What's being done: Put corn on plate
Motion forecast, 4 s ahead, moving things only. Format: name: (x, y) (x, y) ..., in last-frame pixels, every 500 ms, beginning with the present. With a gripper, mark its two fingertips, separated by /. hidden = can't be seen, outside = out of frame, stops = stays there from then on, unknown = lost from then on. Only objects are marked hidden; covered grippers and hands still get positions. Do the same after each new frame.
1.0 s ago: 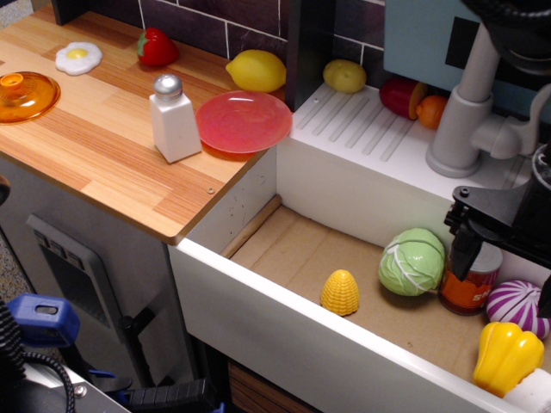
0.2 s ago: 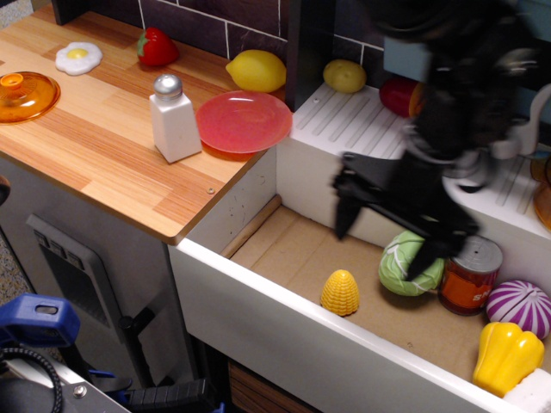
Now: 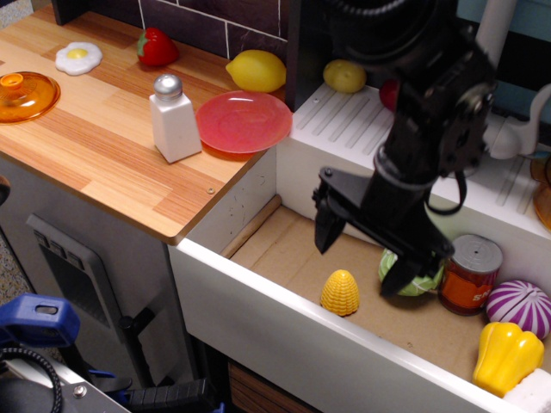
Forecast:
yellow toy corn: (340, 293) (340, 293) (340, 293) (339, 292) (333, 289) (325, 268) (295, 191) (252, 132) (221, 118)
black robot gripper: (322, 253)/(385, 296) (328, 252)/(388, 290) (330, 256)/(385, 290) (308, 276)/(360, 308) (298, 290)/(345, 319) (303, 274)/(340, 295) (272, 188)/(305, 217) (235, 127)/(256, 155) (206, 113)/(223, 140)

